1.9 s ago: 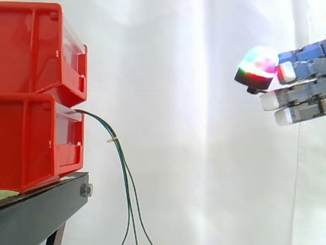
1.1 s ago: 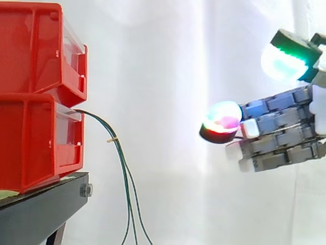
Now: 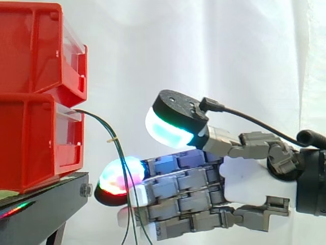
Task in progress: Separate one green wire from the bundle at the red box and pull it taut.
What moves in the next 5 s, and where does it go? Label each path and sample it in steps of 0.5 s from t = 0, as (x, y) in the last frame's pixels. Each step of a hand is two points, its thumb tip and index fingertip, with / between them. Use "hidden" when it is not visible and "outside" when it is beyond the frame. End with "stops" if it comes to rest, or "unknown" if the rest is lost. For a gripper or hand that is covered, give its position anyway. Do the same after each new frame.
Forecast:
green wire bundle: (125, 168) (118, 168) (116, 167) (117, 166) (122, 164) (111, 163) (101, 163) (110, 164) (122, 165) (145, 157) (164, 141)
five-fingered robot hand: (155, 127)/(108, 174) (141, 118)/(92, 174) (138, 112)/(90, 164) (139, 101)/(93, 153) (144, 96)/(103, 141) (134, 136)/(88, 182) (121, 171)/(68, 220) (109, 148)/(55, 200) (108, 135)/(56, 192) (130, 118)/(94, 174) (140, 98)/(112, 138)

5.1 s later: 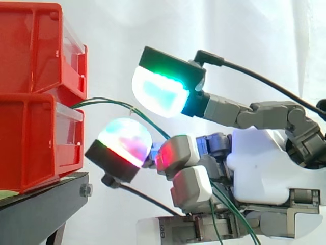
green wire bundle: (167, 138) (168, 130) (167, 133) (168, 137) (165, 146) (171, 142) (173, 140) (171, 139) (174, 138) (181, 137) (175, 136)
five-fingered robot hand: (142, 94)/(115, 130) (131, 77)/(110, 101) (135, 82)/(113, 105) (134, 96)/(115, 112) (138, 112)/(122, 130) (142, 110)/(130, 127) (144, 103)/(132, 124) (144, 92)/(131, 122) (145, 91)/(133, 121) (146, 105)/(140, 123) (147, 97)/(138, 122)

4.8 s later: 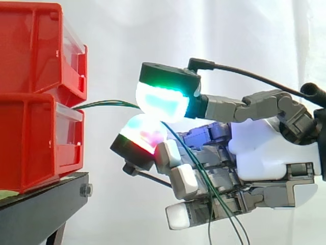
green wire bundle: (177, 137) (173, 136) (182, 133) (182, 131) (179, 129) (184, 127) (190, 126) (191, 127) (192, 126) (200, 120) (195, 122)
five-fingered robot hand: (145, 103)/(139, 122) (149, 88)/(138, 122) (149, 94)/(140, 117) (149, 95)/(141, 114) (150, 90)/(141, 112) (151, 87)/(144, 109) (152, 87)/(146, 107) (154, 89)/(148, 108) (158, 88)/(151, 106) (159, 83)/(155, 100) (160, 86)/(157, 103)

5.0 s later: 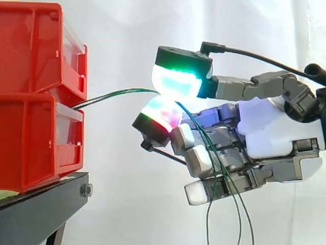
green wire bundle: (195, 122) (198, 119) (202, 116) (204, 117) (205, 121) (202, 124) (202, 126) (206, 123) (209, 120) (211, 121) (217, 125)
five-fingered robot hand: (160, 86)/(157, 103) (162, 80)/(158, 99) (163, 74)/(159, 95) (165, 76)/(162, 96) (168, 83)/(164, 101) (170, 88)/(166, 103) (176, 95)/(169, 103) (180, 86)/(172, 97) (180, 77)/(173, 93) (179, 75)/(173, 93) (177, 79)/(167, 103)

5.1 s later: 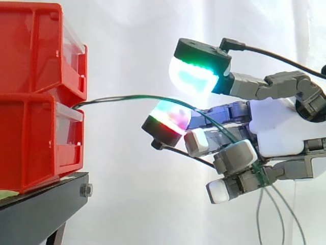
green wire bundle: (219, 126) (220, 124) (220, 117) (222, 114) (218, 115) (225, 114) (230, 110) (233, 106) (234, 105) (229, 108) (226, 109)
five-fingered robot hand: (177, 80)/(165, 105) (177, 82)/(163, 103) (174, 77)/(162, 95) (172, 75)/(163, 91) (174, 79)/(164, 90) (175, 78)/(166, 92) (175, 77)/(166, 92) (174, 75)/(166, 91) (174, 75)/(166, 91) (175, 75)/(167, 89) (175, 73)/(167, 87)

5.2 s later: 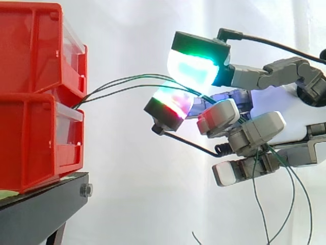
robot's hand: (219, 103) (217, 99) (218, 99) (220, 93) (221, 100) (222, 96) (222, 92) (224, 98) (224, 93) (224, 92) (227, 100)

